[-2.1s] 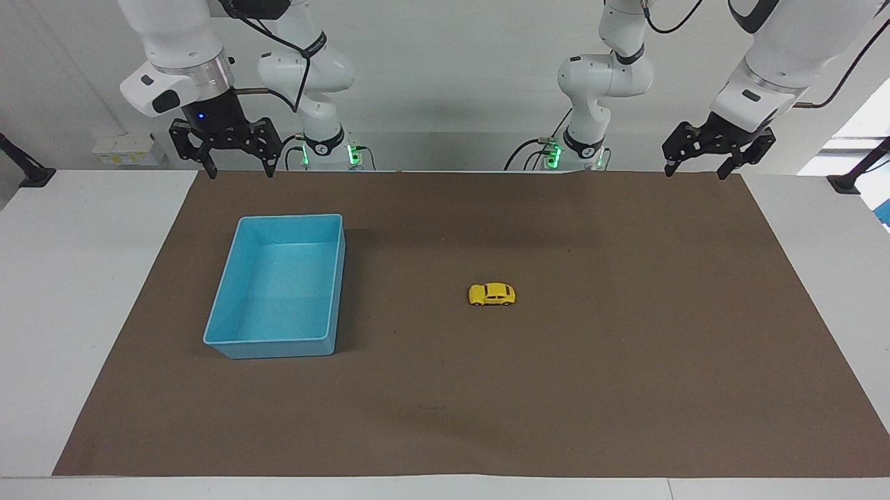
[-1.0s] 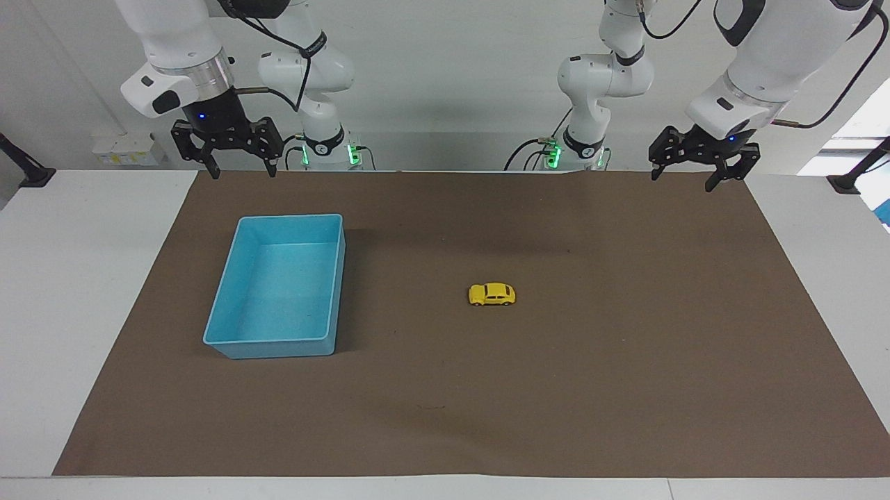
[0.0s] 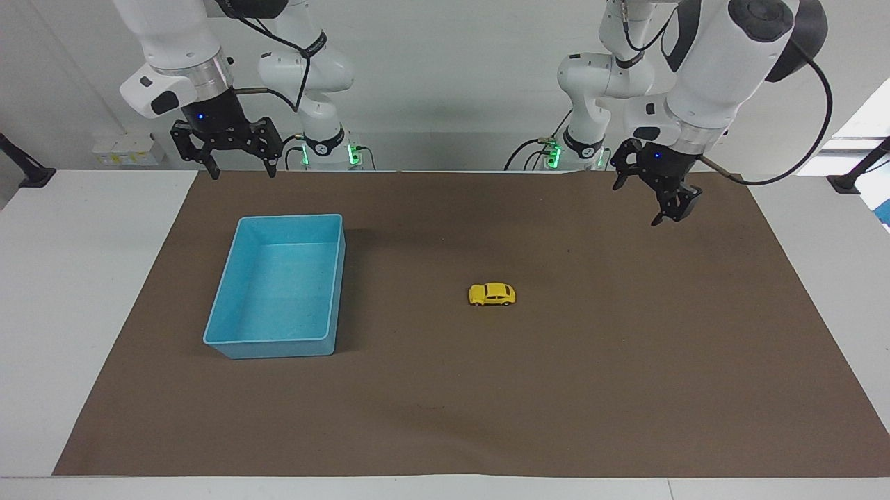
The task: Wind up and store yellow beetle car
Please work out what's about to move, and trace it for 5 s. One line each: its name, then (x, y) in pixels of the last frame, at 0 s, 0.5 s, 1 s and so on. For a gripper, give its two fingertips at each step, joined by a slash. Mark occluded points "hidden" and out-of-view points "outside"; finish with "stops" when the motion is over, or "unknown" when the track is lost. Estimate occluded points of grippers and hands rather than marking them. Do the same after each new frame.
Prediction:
yellow toy beetle car: (492, 294) (492, 294) (492, 294) (492, 294) (492, 294) (493, 293) (495, 292) (511, 294) (538, 297) (560, 299) (570, 301)
robot's left gripper: (599, 210)/(625, 246) (545, 249)/(556, 284) (513, 264)/(518, 297) (497, 273)/(503, 304) (488, 276)/(494, 306) (495, 286)/(498, 300) (496, 286)/(500, 300) (514, 287)/(518, 302) (539, 291)/(543, 306) (563, 294)/(567, 309) (574, 294)/(578, 312)

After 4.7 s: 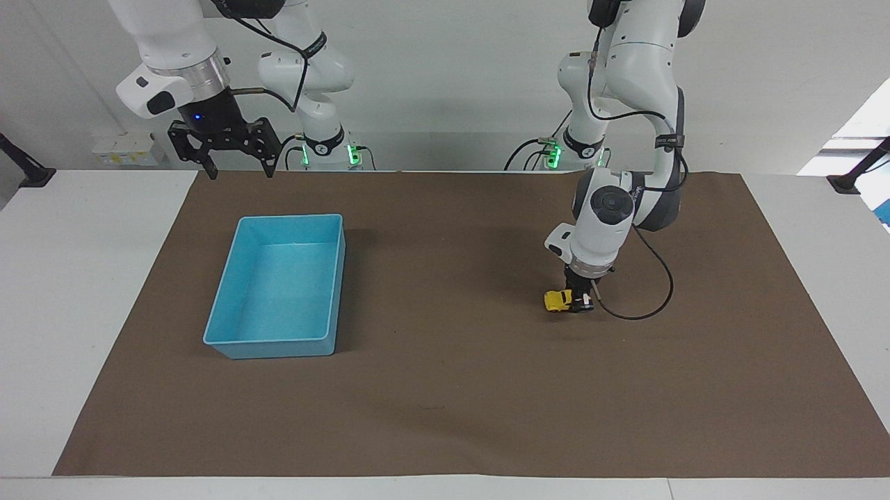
yellow toy beetle car: (567, 300) (569, 301) (468, 306) (372, 310) (364, 308) stops
robot's left gripper: (569, 294)/(573, 310) (576, 288)/(583, 313) (585, 266)/(604, 298) (603, 260)/(646, 281) (667, 237)/(717, 246) (689, 201)/(741, 205) (690, 196)/(741, 199) stops
robot's right gripper: (216, 175)/(268, 174) (216, 175)/(268, 174) (217, 175)/(269, 174) (218, 175)/(270, 173) (220, 174)/(271, 172) (225, 183)/(273, 163) (238, 187)/(270, 155) (299, 225)/(318, 190) (331, 267)/(342, 231) (352, 293)/(359, 259) (356, 314)/(361, 281)

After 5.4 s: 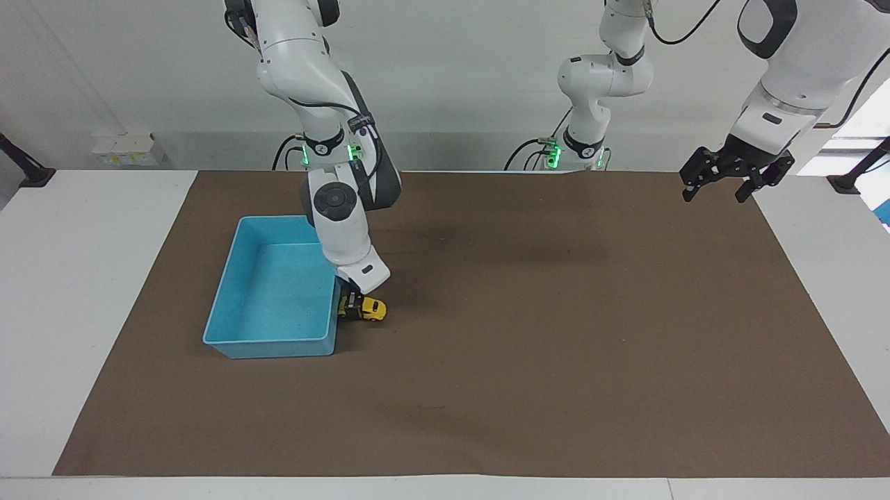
yellow toy beetle car: (362, 308) (365, 304) (374, 290) (338, 271) (301, 269) (292, 273) (295, 279) (299, 283) stops
robot's right gripper: (358, 315)/(361, 289) (375, 307)/(376, 291) (379, 300)/(380, 284) (335, 274)/(338, 256) (296, 277)/(299, 260) (285, 281)/(287, 265) (291, 286)/(293, 271) (295, 293)/(298, 269) (280, 289)/(285, 254) (266, 278)/(284, 242) (248, 241)/(288, 215)

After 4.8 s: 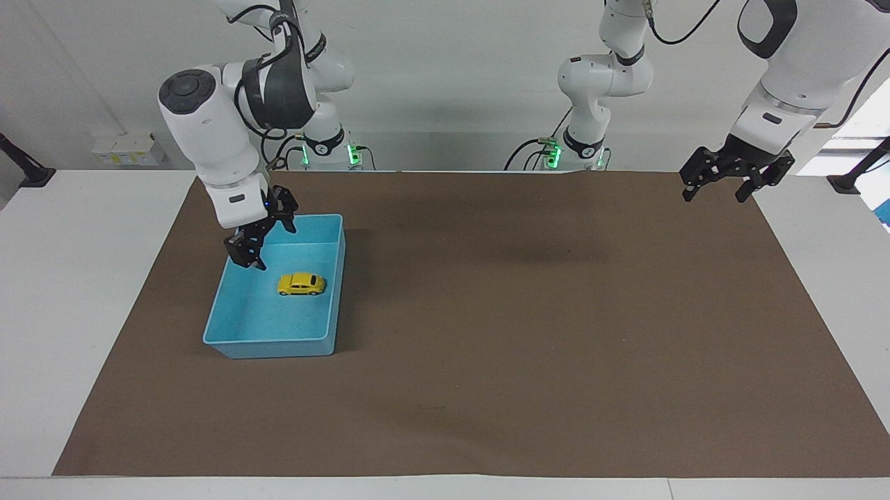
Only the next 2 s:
robot's right gripper: (258, 258)/(290, 226) (234, 220)/(282, 205) (221, 189)/(270, 190) (216, 181)/(266, 182) (221, 181)/(272, 181)

